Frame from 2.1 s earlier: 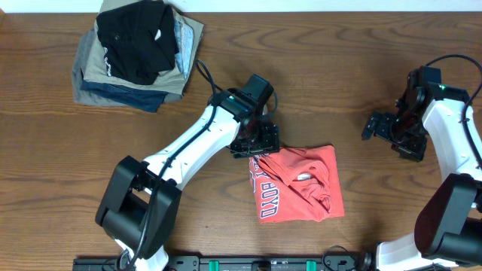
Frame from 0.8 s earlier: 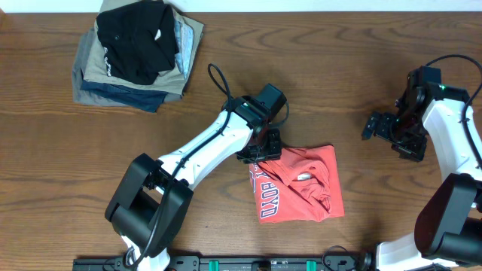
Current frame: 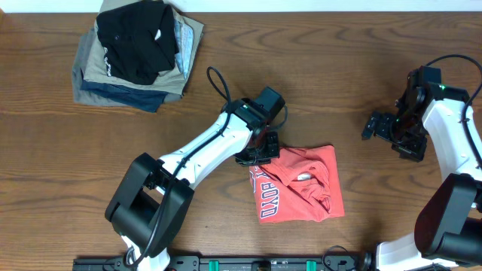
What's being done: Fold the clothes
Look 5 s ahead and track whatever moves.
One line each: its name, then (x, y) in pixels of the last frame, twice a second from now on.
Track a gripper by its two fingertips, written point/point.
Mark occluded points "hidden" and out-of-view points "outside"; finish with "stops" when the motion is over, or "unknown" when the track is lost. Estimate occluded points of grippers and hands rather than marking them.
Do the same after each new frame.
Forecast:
red T-shirt with lettering: (297, 184) (297, 183) (300, 180) (304, 177) stops
robot's left gripper: (267, 161)/(268, 161) (297, 139)/(297, 139) (316, 137)/(317, 136) (327, 146)/(332, 146) (310, 138)/(330, 143) (302, 158)/(319, 159) (312, 160)/(328, 161) (321, 152)/(323, 152) (341, 141)/(342, 141) (347, 156)/(355, 157) (346, 161)/(371, 170)

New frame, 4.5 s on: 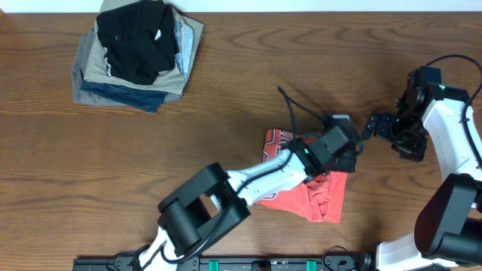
robot's left gripper: (347, 156)/(355, 157) (346, 161)/(371, 170) (310, 179)/(338, 191) (312, 192)/(322, 196) (321, 197)/(322, 197) (336, 218)/(338, 219) (337, 224)/(340, 226) (303, 178)/(307, 179) (273, 202)/(276, 202) (264, 193)/(265, 194) (219, 138)/(255, 138)

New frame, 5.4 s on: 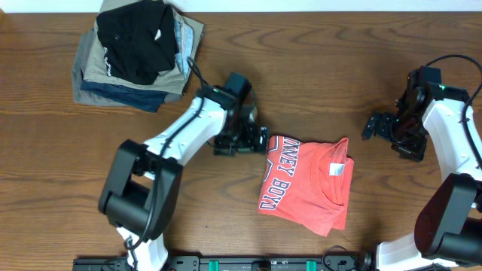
red T-shirt with lettering: (307, 183) (307, 183) (290, 171) (273, 159) (227, 93) (199, 53) (187, 41) (179, 37) (172, 32) (160, 31) (154, 31)
robot's left gripper: (237, 154)/(268, 155) (269, 170)/(293, 171) (280, 176)/(284, 176) (242, 144)/(243, 144) (199, 75)/(201, 75) (178, 42)/(179, 42) (169, 29)/(170, 29) (153, 18)/(155, 18) (133, 20)/(135, 19) (86, 42)/(112, 30) (76, 28)/(108, 12)

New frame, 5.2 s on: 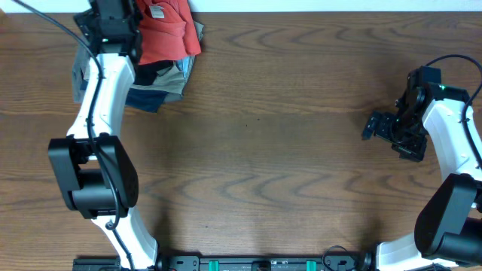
robot's left gripper: (86, 16)/(118, 0) (119, 10)/outside (129, 28)/(160, 21) (98, 21)/(139, 12) (96, 107)/(143, 96) (118, 198)/(163, 188) (120, 201)/(164, 191) (141, 164)/(179, 163) (145, 146)/(184, 155) (134, 148)/(174, 151) (128, 153)/(168, 152)

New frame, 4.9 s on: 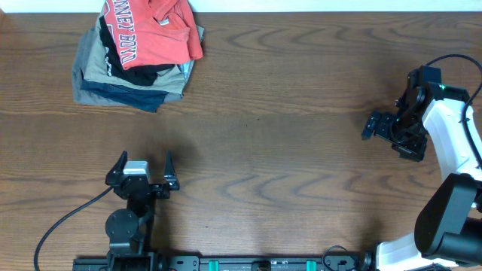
robot's right gripper: (364, 138)/(398, 155) (364, 138)/(398, 155) (364, 138)/(398, 155) (368, 132)/(403, 150) (390, 120)/(430, 140) (392, 138)/(439, 152) (392, 158)/(439, 164) (361, 147)/(399, 147) (355, 144)/(392, 144) (349, 150)/(387, 151) (350, 150)/(389, 151)

